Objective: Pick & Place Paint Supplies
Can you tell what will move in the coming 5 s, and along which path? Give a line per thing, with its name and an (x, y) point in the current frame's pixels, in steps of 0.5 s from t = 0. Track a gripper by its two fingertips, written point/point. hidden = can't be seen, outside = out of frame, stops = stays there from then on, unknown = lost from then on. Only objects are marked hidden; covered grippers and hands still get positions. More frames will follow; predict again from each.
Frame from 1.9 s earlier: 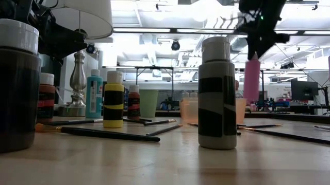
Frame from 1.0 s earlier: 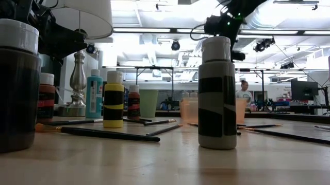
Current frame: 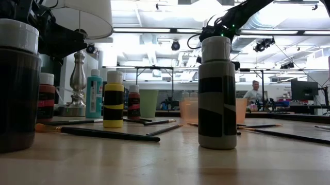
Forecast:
robot's right gripper: (208, 83)/(214, 83) (205, 74)/(215, 76) (215, 52)/(221, 58) (264, 38)/(263, 48) (307, 29)/(311, 43) (319, 29)/(315, 42) outside/(254, 17) outside/(215, 24) (236, 21)/(201, 45) (239, 48)/(203, 65) (226, 51)/(204, 61)

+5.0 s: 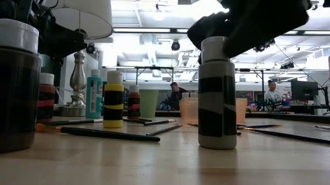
gray paint bottle with black tape: (217, 94) (208, 81) (202, 63) (200, 75) (194, 94) (190, 101) (190, 102) (190, 102) (189, 101) (188, 99) (187, 96)
robot's right gripper: (226, 51)/(204, 61) (209, 40)/(198, 50) (197, 37)/(197, 43) (196, 61)/(200, 63) (187, 85)/(191, 86) (187, 89)/(191, 90) (187, 90)/(190, 90) (187, 90)/(190, 90) (186, 87)/(189, 88) (186, 87)/(189, 88) (181, 85)/(185, 87)

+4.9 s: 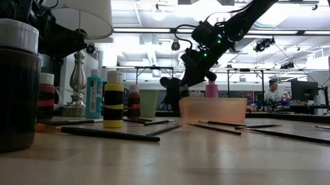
gray paint bottle with black tape: (186, 96) (190, 97) (190, 102) (190, 102) (193, 104) (197, 108) (201, 112) (201, 112) (201, 112) (201, 112) (196, 100)
robot's right gripper: (180, 84)/(183, 86) (185, 85)/(190, 87) (183, 90)/(188, 91) (183, 90)/(188, 91) (182, 90)/(189, 91) (182, 88)/(190, 90) (197, 101)/(205, 104) (195, 106)/(207, 109) (196, 113)/(207, 114) (200, 114)/(208, 115) (200, 97)/(206, 99)

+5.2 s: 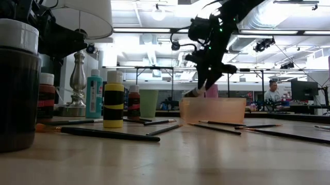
gray paint bottle with black tape: (194, 95) (199, 82) (200, 89) (200, 100) (200, 102) (197, 103) (195, 104) (195, 107) (201, 112) (204, 115) (204, 109)
robot's right gripper: (199, 88)/(204, 89) (204, 69)/(209, 70) (211, 82)/(214, 83) (211, 91)/(213, 91) (211, 91)/(213, 91) (208, 91)/(209, 92) (202, 92)/(202, 92) (193, 92)/(194, 92) (202, 90)/(206, 92) (217, 104)/(221, 104) (217, 115)/(221, 114)

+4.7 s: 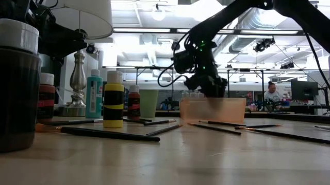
gray paint bottle with black tape: (204, 115) (204, 105) (205, 95) (200, 81) (193, 66) (187, 51) (178, 33) (175, 39) (173, 43) (171, 43) (169, 40)
robot's left gripper: (87, 47)/(84, 39) (87, 47)/(84, 39) (87, 47)/(84, 39) (87, 44)/(84, 35) (87, 29)/(84, 17) (111, 33)/(113, 25) (159, 24)/(161, 29) (161, 30)/(159, 37) (159, 33)/(155, 41) (159, 35)/(155, 42) (164, 30)/(160, 38)
robot's right gripper: (217, 109)/(222, 108) (218, 115)/(222, 115) (221, 102)/(223, 102) (210, 69)/(212, 73) (210, 68)/(211, 72) (198, 50)/(199, 56) (190, 24)/(191, 34) (188, 29)/(189, 38) (186, 36)/(188, 43) (185, 37)/(187, 45) (180, 33)/(181, 40)

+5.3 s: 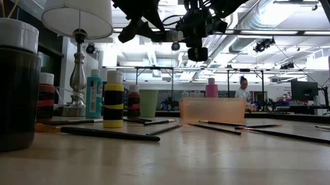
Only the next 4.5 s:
gray paint bottle with black tape: (167, 36) (166, 34) (165, 32) (164, 32) (168, 36) (176, 43) (183, 49) (186, 52) stops
robot's left gripper: (163, 30)/(159, 38) (162, 31)/(158, 40) (165, 29)/(160, 39) (163, 33)/(161, 37) (166, 35)/(167, 37) (179, 54)/(182, 53) (185, 61)/(188, 60) stops
robot's right gripper: (178, 29)/(179, 37) (176, 26)/(177, 35) (176, 25)/(176, 33) (176, 26)/(176, 37) (188, 34)/(187, 43) (200, 39)/(197, 45) (200, 36)/(194, 44) (194, 44)/(190, 48) (194, 45)/(192, 48) (194, 45)/(192, 47)

